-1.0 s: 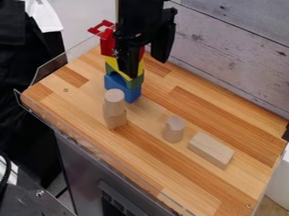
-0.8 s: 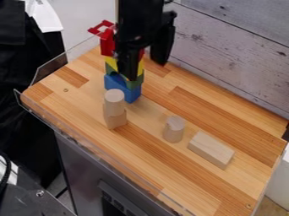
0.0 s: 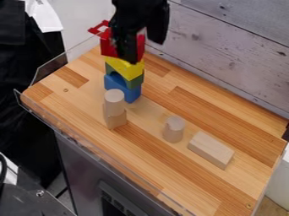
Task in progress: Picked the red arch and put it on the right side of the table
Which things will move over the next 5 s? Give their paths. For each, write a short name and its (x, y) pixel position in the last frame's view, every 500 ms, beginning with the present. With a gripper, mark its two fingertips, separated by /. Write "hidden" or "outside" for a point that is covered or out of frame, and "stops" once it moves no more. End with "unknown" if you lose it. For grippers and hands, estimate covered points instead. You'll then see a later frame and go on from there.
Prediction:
red arch block: (122, 45) (122, 45) (122, 45) (123, 44) (122, 42) (146, 60) (180, 108) (209, 134) (228, 142) (223, 146) (214, 142)
black robot gripper: (128, 61)/(156, 41) (128, 53)/(149, 31) (125, 58)/(142, 37) (130, 53)/(139, 39) (129, 51)/(138, 37) (154, 70)/(162, 57) (187, 119)/(195, 105) (216, 148)/(225, 133) (237, 157)/(245, 142) (230, 161)/(239, 146) (221, 156)/(231, 141)

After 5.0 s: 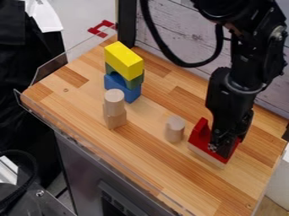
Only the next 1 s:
black robot gripper: (221, 156)/(231, 141) (221, 153)/(232, 138) (216, 148)/(234, 127)

